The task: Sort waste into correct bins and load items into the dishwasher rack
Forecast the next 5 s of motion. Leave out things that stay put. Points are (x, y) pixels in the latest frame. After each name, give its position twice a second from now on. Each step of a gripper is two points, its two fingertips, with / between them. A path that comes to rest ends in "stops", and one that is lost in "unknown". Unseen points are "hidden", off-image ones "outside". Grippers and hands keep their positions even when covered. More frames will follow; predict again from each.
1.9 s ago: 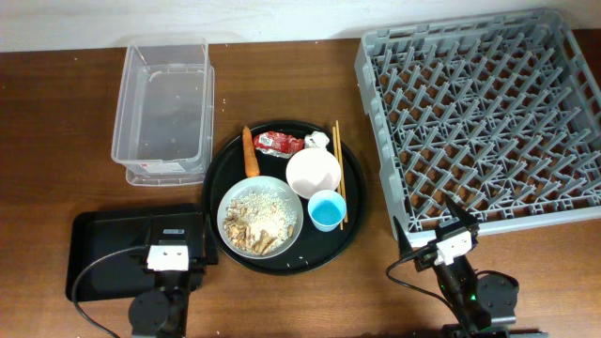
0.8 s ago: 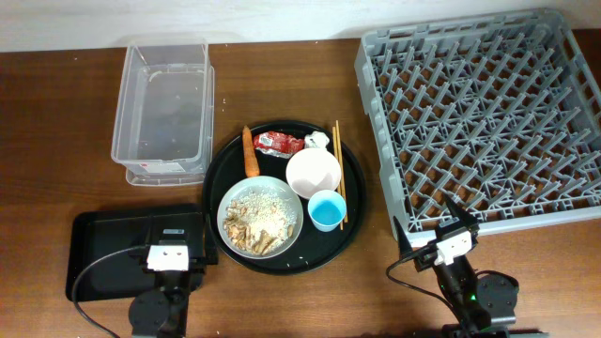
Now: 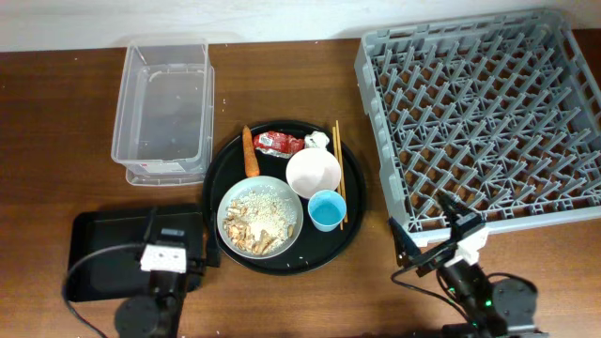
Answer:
blue cup: (327, 209) (327, 210) (328, 210) (312, 145) (317, 118) (324, 116) (378, 135) (470, 170) (499, 190) (494, 194) (494, 194)
left gripper: (153, 208)/(211, 210) (239, 206)/(264, 211) (325, 204)/(316, 212) (297, 141)/(293, 148) (296, 113)/(292, 124) (302, 108)/(296, 124) (305, 108)/(301, 121) (310, 111)/(309, 118) (313, 113)/(312, 116) (305, 122)/(303, 127) (232, 119)/(233, 133)
right gripper: (390, 219)/(440, 194) (394, 185)/(419, 161) (398, 152)/(398, 128) (376, 143)/(378, 130) (341, 140)/(352, 113) (323, 138)/(346, 103) (380, 153)/(395, 125) (475, 179)/(470, 158) (518, 187)/(499, 168) (494, 150)/(492, 135) (375, 167)/(384, 163)

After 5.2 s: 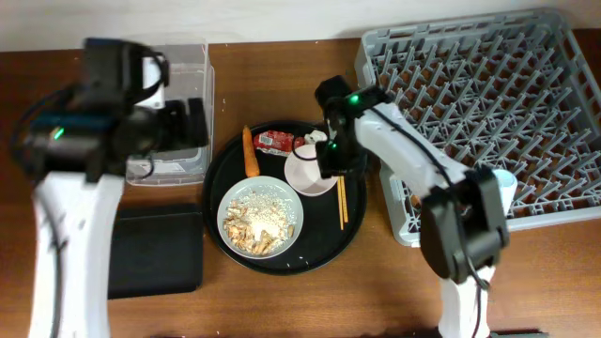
pink bowl: (312, 170) (316, 174) hidden (479, 97) (450, 118) stops
wooden chopstick: (338, 178) (336, 178) (333, 178) (333, 178) (333, 178) (333, 178) (332, 173) (389, 133) (400, 156) (400, 164) (400, 164)
wooden chopstick: (342, 171) (341, 171) (340, 172) (340, 172) (340, 172) (340, 172) (341, 161) (328, 161) (325, 161) (329, 164) (380, 110)
right gripper: (328, 174)/(341, 174) (332, 172)/(340, 172) (446, 95)/(448, 84) (482, 96)/(482, 82) (411, 126)/(418, 115) (327, 178)/(340, 177) (329, 170)/(334, 169) (387, 136)/(392, 135) (329, 159)/(345, 157) (325, 175)/(334, 173) (379, 128)/(386, 126)

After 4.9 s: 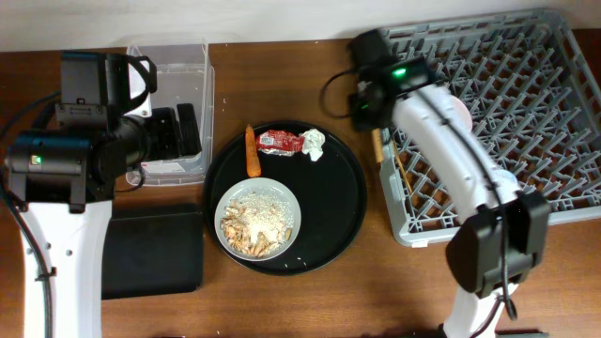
wooden chopstick: (372, 107) (411, 120) (418, 127) stops
orange carrot: (253, 151) (253, 151) (253, 151) (253, 151) (253, 151) (253, 151) (253, 151) (251, 149) (250, 146) (130, 220) (128, 247)
left gripper: (195, 120)/(197, 139) (195, 120)/(197, 139) (195, 120)/(197, 139) (195, 120)/(197, 139) (195, 120)/(197, 139) (195, 120)/(197, 139) (203, 116)/(205, 136) (229, 133)/(222, 144) (259, 156)/(241, 155) (143, 218)/(132, 229) (140, 196)/(111, 230)
right gripper: (372, 127)/(377, 126) (409, 131)/(421, 129) (368, 128)/(366, 105) (446, 226)/(434, 180) (426, 198)/(465, 179) (408, 204)/(461, 194) (406, 208)/(458, 199) stops

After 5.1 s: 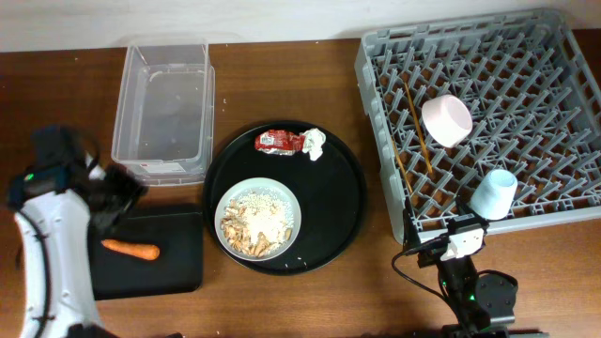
red wrapper: (280, 143) hidden hidden (197, 158) (139, 226) (142, 270) (141, 267) hidden hidden (139, 274) (139, 274)
crumpled white tissue: (313, 144) (313, 144) (311, 143) (310, 143) (310, 143) (310, 143) (310, 143) (231, 167) (211, 190) (195, 212) (187, 224)
left gripper: (143, 191)/(111, 228) (296, 157)/(272, 153) (296, 159)/(285, 155) (219, 155)/(214, 159) (187, 171)/(184, 181) (247, 152)/(245, 167) (310, 150)/(298, 149) (237, 163)/(229, 165) (214, 185)/(209, 190) (195, 207)/(193, 215) (185, 219)/(185, 228)

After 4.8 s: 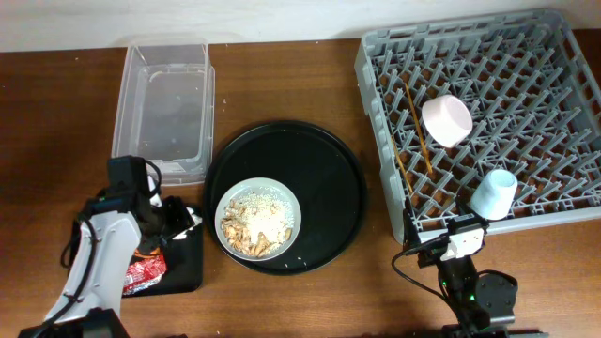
red wrapper: (139, 274) (139, 274) (139, 274) (139, 274) (140, 276) (144, 279) (144, 279) (146, 279) (158, 277) (171, 274) (177, 273)
crumpled white tissue: (188, 223) (186, 228) (155, 131) hidden (160, 155) stops
left gripper: (186, 218)/(186, 226) (184, 223)/(183, 230) (153, 131)/(155, 138) (160, 162)/(160, 186) (159, 257)/(135, 287) (149, 262)/(137, 285) (125, 238)/(111, 263) (123, 270)/(115, 292) (138, 266)/(128, 289) (153, 262)/(141, 285) (164, 259)/(151, 280)

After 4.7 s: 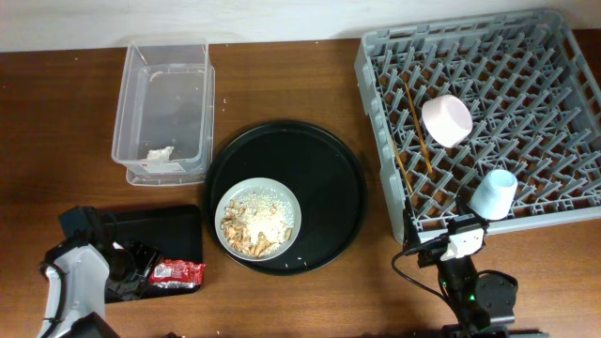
red wrapper: (176, 273) (179, 273) (182, 271) (187, 264) (190, 252) (185, 237) (156, 163) (158, 135) (180, 137) stops
grey plate with food scraps: (257, 219) (257, 219) (257, 219) (257, 219) (257, 219) (257, 219) (257, 219) (257, 219) (257, 219) (260, 205) (264, 191)
left gripper: (159, 261)/(146, 284) (168, 258)/(154, 278) (177, 255)/(163, 272) (187, 247)/(176, 261) (190, 243)/(183, 253) (180, 230)/(177, 240) (147, 162)/(148, 170) (192, 133)/(186, 136) (289, 131)/(269, 128) (300, 149)/(285, 152) (310, 167)/(301, 176)

